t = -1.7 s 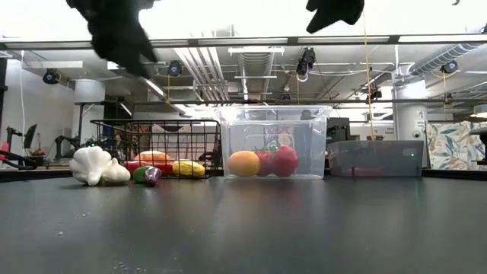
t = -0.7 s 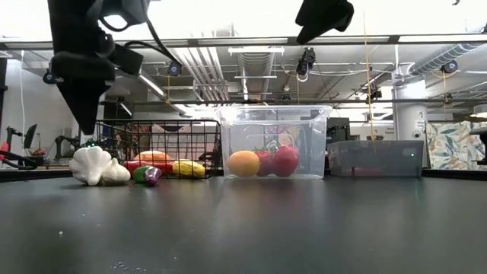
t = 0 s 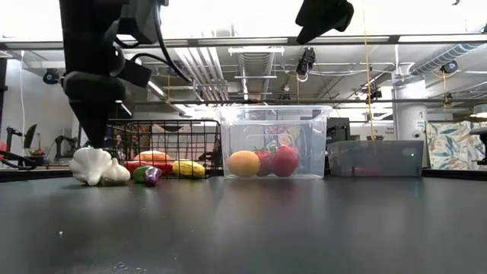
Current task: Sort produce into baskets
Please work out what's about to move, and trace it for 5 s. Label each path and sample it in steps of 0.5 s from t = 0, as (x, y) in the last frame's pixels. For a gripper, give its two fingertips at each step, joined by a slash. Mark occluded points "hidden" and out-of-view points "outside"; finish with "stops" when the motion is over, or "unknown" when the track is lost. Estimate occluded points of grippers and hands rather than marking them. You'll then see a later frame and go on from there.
large white garlic bulb: (91, 165) (90, 165) (90, 166) (96, 157) (124, 110) (147, 87) (161, 98) (173, 112) (177, 133) (185, 149) (194, 161)
left gripper: (97, 149)/(100, 146) (94, 156)/(98, 152) (92, 163)/(96, 159) (95, 158)/(99, 153) (122, 107)/(126, 102) (145, 82)/(147, 77) (161, 95)/(158, 92) (175, 110)/(168, 109) (180, 132)/(170, 130) (181, 142)/(170, 139) (179, 143)/(167, 141)

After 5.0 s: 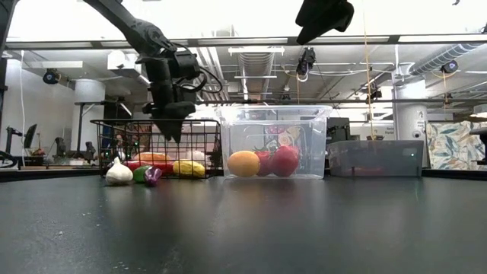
left gripper: (179, 143)/(167, 141) (175, 109)/(169, 103) (170, 74)/(170, 66) (166, 40)/(172, 28) (163, 34)/(168, 19) (159, 29)/(163, 10) stops

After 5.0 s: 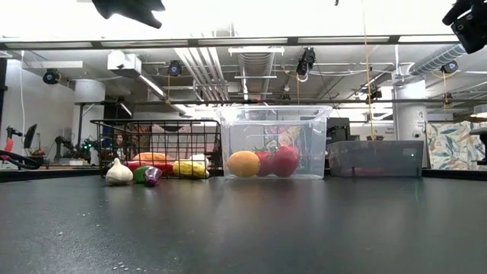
green bell pepper: hidden hidden (237, 31) (224, 38) (205, 59) (186, 96) (187, 108) (188, 120) (190, 132) (194, 142) (196, 145)
left gripper: (160, 28)/(164, 10) (159, 24)/(166, 9) (157, 20)/(168, 8) (152, 12)/(163, 4) (141, 5)/(152, 0) (123, 4)/(135, 0) (122, 3)/(134, 0) (121, 3)/(133, 0) (120, 2)/(131, 0) (119, 3)/(130, 0) (122, 7)/(129, 0)
right gripper: outside outside (245, 7)/(246, 2) (232, 17)/(233, 12) (211, 42)/(212, 37) (187, 78)/(189, 75) (187, 91)/(190, 88) (188, 104)/(191, 101) (188, 110)/(192, 108) (189, 88)/(195, 91) (212, 63)/(213, 61)

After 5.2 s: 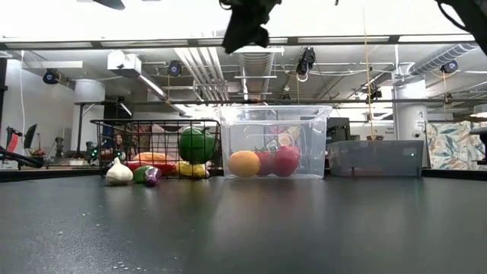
left gripper: (124, 9)/(129, 0) (107, 27)/(106, 4) outside outside outside outside outside (82, 70)/(103, 75) stops
right gripper: (228, 53)/(224, 46) (269, 37)/(266, 29) (293, 25)/(293, 18) (318, 12)/(320, 6) (412, 4)/(416, 1) outside outside outside outside outside outside

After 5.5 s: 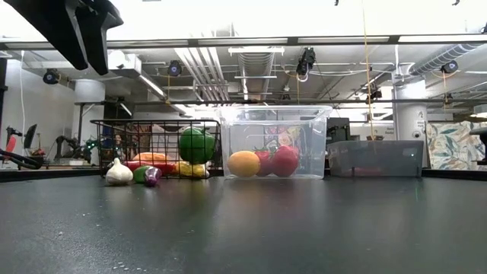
dark red apple: hidden hidden (334, 41) (284, 39) (272, 72) (282, 107) (281, 120) (283, 130) (297, 152) (302, 161) (302, 161)
left gripper: (84, 69)/(104, 75) (88, 69)/(107, 74) (118, 65)/(125, 64) (150, 50)/(155, 45) (154, 51)/(163, 44) (150, 61)/(160, 53) (147, 62)/(158, 53) (147, 62)/(158, 53) (147, 62)/(158, 53) (145, 69)/(155, 61) (142, 81)/(149, 75)
right gripper: outside outside (314, 30)/(355, 30) (269, 32)/(301, 36) (262, 69)/(286, 68) (276, 106)/(291, 102) (274, 120)/(289, 118) (273, 126)/(288, 123) (272, 125)/(288, 124) (276, 107)/(291, 111) (284, 78)/(294, 89)

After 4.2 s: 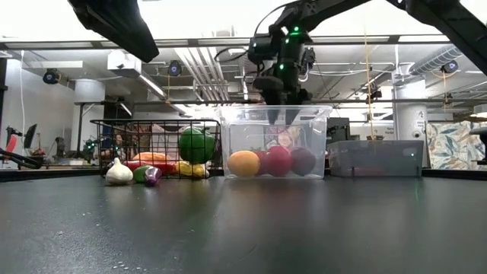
small white garlic bulb: (119, 173) (119, 173) (119, 173) (119, 173) (119, 173) (119, 173) (119, 173) (120, 173) (126, 173) (145, 153) (180, 104)
left gripper: (147, 62)/(158, 53) (144, 74)/(153, 67) (140, 85)/(147, 80) (132, 103)/(138, 100) (112, 138)/(121, 137) (115, 145)/(121, 143) (119, 157)/(126, 153) (117, 171)/(123, 165) (119, 171)/(124, 167) (134, 151)/(139, 147) (167, 103)/(172, 99)
right gripper: (272, 125)/(288, 125) (280, 95)/(292, 103) (287, 66)/(295, 80) (292, 41)/(297, 61) (285, 35)/(291, 59) (273, 45)/(280, 66) (269, 49)/(277, 70) (269, 57)/(277, 77) (269, 59)/(276, 78) (258, 59)/(265, 76) (231, 59)/(238, 72)

